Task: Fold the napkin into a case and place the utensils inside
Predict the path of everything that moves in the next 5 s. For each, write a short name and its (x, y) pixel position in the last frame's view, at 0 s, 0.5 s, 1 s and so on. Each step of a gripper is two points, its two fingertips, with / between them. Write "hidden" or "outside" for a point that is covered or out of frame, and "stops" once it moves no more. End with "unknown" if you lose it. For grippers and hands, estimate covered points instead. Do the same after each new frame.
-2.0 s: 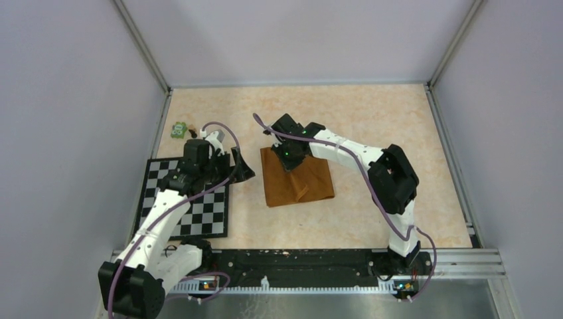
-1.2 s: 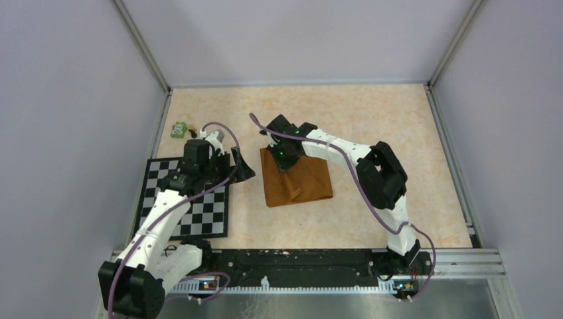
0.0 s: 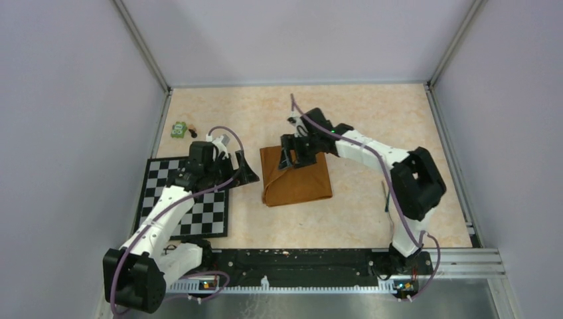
brown cloth napkin: (296, 174) (296, 174) (296, 174) (295, 174) (300, 173) (311, 160) (309, 160) (305, 163) (302, 165) stops
robot's left gripper: (240, 184)/(258, 178) (245, 186)/(262, 180) (245, 186)/(262, 180) (243, 184)/(260, 178) (245, 182)/(262, 175) (251, 180)/(267, 174) (261, 166)/(278, 160) (276, 179)/(292, 176) (267, 190)/(281, 185) (271, 190)/(277, 186) (272, 191)/(272, 191)
robot's right gripper: (279, 169)/(294, 168) (291, 159)/(303, 160) (273, 152)/(283, 154) (278, 159)/(289, 160) (326, 187)/(328, 187) (307, 145)/(319, 142) (333, 179)/(345, 181) (322, 164)/(332, 165) (332, 182)/(343, 187) (332, 188)/(339, 195) (332, 186)/(337, 194)

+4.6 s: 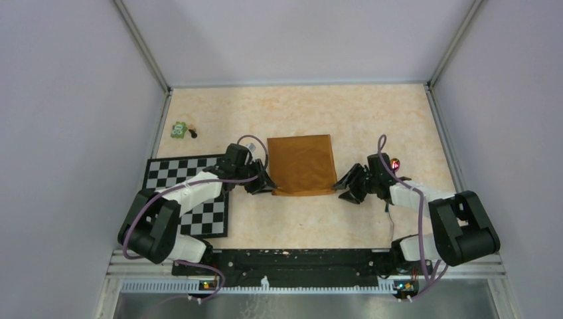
robot's left gripper: (272, 189)/(276, 187) (271, 192)/(271, 192) (269, 195)/(269, 195) (271, 195)/(271, 195) (273, 188)/(273, 188) (275, 191)/(275, 191) (268, 125)/(268, 125) (269, 102)/(269, 102) (272, 139)/(272, 139) (280, 168)/(280, 168) (278, 191)/(278, 191)
robot's right gripper: (332, 188)/(339, 196) (331, 187)/(335, 193) (334, 189)/(336, 192) (335, 193)/(336, 193) (336, 181)/(336, 181) (335, 176)/(335, 176) (324, 113)/(324, 113) (317, 91)/(317, 91) (319, 126)/(319, 126) (325, 148)/(325, 148) (328, 163)/(328, 163)

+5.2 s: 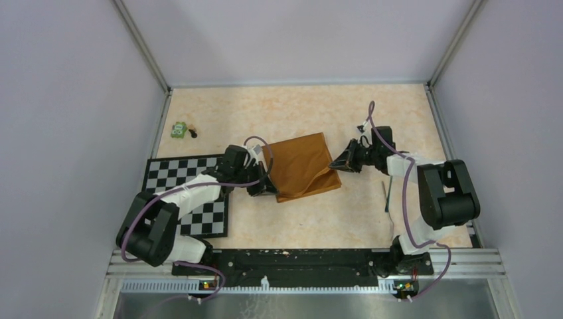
robot's left gripper: (279, 192)/(279, 192) (279, 198)/(279, 198) (274, 204)/(281, 202) (273, 195)/(281, 193) (289, 196)/(289, 196) (285, 205)/(285, 205) (285, 205)/(285, 205) (285, 205)/(285, 205) (283, 187)/(289, 184) (282, 174)/(282, 174) (282, 175)/(282, 175)
robot's right gripper: (330, 166)/(330, 166) (333, 167)/(333, 167) (338, 176)/(338, 176) (345, 182)/(351, 184) (329, 175)/(336, 177) (281, 164)/(289, 167) (267, 170)/(268, 170) (258, 144)/(260, 145) (285, 135)/(290, 137) (300, 145)/(303, 147) (309, 134)/(313, 138)

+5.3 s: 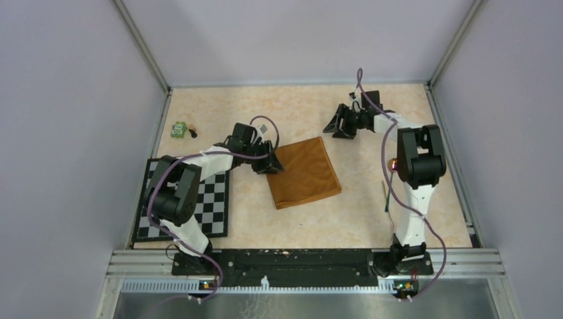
robot's left gripper: (278, 172)/(284, 170) (281, 195)/(282, 195) (281, 203)/(281, 203) (280, 204)/(281, 203) (279, 200)/(281, 200) (277, 210)/(277, 210) (276, 210)/(278, 210) (270, 202)/(272, 201) stops
robot's right gripper: (323, 132)/(331, 137) (336, 181)/(342, 183) (336, 184)/(341, 186) (335, 184)/(337, 185) (331, 186)/(331, 186) (291, 163)/(291, 163) (274, 156)/(274, 156) (272, 155)/(272, 155) (269, 152)/(269, 152) (266, 153)/(266, 153) (263, 155)/(263, 155)

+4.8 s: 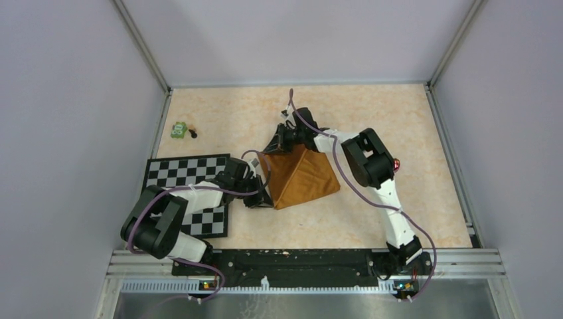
robot's left gripper: (273, 205)/(274, 204) (273, 205)/(274, 204) (265, 208)/(269, 206) (254, 157)/(263, 152) (258, 153)/(262, 151) (260, 153)/(261, 153) (260, 154)/(260, 154) stops
robot's right gripper: (263, 153)/(263, 153) (260, 153)/(261, 154) (263, 150)/(270, 152) (298, 144)/(303, 147) (291, 157)/(296, 159) (274, 172)/(279, 173) (270, 194)/(273, 194) (270, 201)/(274, 201) (271, 201)/(276, 201) (273, 193)/(277, 193) (274, 203)/(276, 203)

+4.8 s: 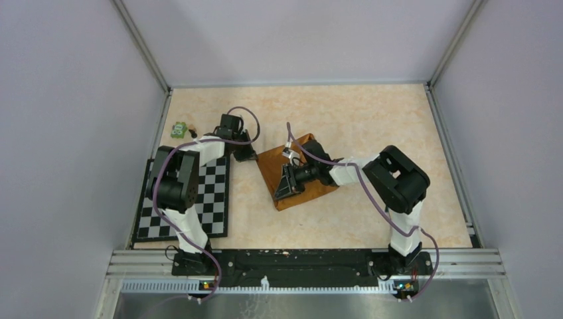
robot's left gripper: (257, 158)/(257, 158) (256, 154)/(258, 153) (250, 163)/(262, 158) (264, 188)/(276, 184) (275, 199)/(279, 197) (279, 200)/(281, 199) (243, 184)/(256, 177) (234, 182)/(247, 174) (232, 182)/(246, 174) (231, 184)/(245, 176) (231, 188)/(245, 176)
robot's right gripper: (273, 199)/(275, 199) (272, 200)/(277, 200) (303, 172)/(308, 174) (316, 184)/(320, 185) (304, 186)/(310, 187) (302, 185)/(309, 186) (281, 197)/(288, 192) (276, 203)/(282, 199) (276, 206)/(280, 202) (275, 209)/(282, 201) (283, 201)/(283, 201)

